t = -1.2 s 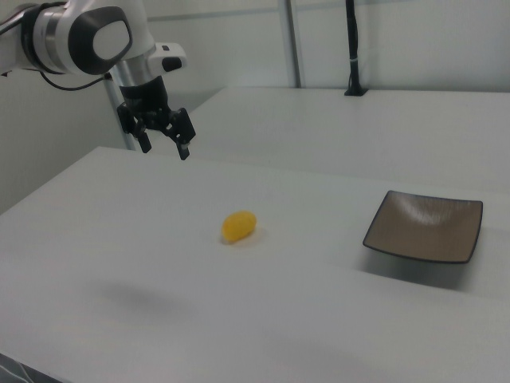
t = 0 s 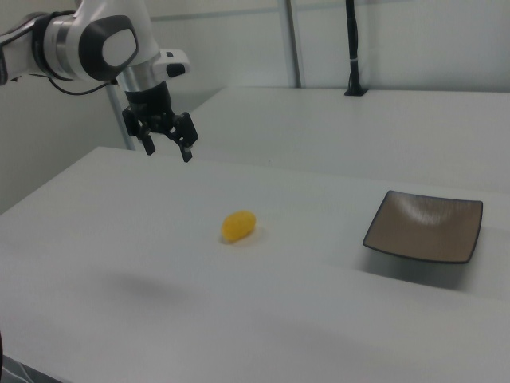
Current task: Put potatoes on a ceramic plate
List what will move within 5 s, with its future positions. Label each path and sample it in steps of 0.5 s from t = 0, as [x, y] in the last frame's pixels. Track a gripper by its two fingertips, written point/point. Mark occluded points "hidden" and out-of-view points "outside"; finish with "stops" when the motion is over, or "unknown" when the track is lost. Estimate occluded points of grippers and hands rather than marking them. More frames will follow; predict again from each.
yellow potato: [238, 226] [238, 226] [238, 226] [238, 226] [238, 226] [238, 226] [239, 227] [238, 217] [234, 194] [230, 171] [225, 153]
gripper: [188, 160]/[154, 153] [203, 156]/[178, 143] [215, 174]/[198, 159] [226, 194]/[212, 179] [238, 209]/[223, 195] [245, 227]/[230, 213] [247, 236]/[232, 223] [248, 234]/[238, 225] [250, 225]/[240, 216] [238, 177]/[223, 170] [235, 154]/[211, 150]

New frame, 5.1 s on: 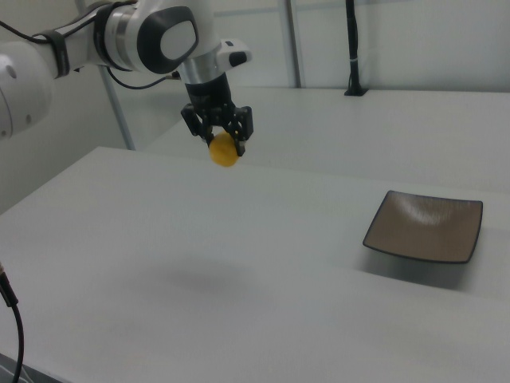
yellow potato: [224, 149] [251, 160] [311, 172] [365, 186] [394, 203] [404, 212] [415, 222] [422, 228] stops
gripper: [242, 155]/[217, 153] [268, 166]/[240, 166] [321, 177]/[293, 177] [387, 185]/[359, 186] [418, 202]/[391, 202] [427, 219]/[401, 220] [434, 223]/[396, 224] [438, 203]/[398, 205] [403, 168]/[361, 170] [313, 148]/[271, 143] [223, 132]/[186, 121]

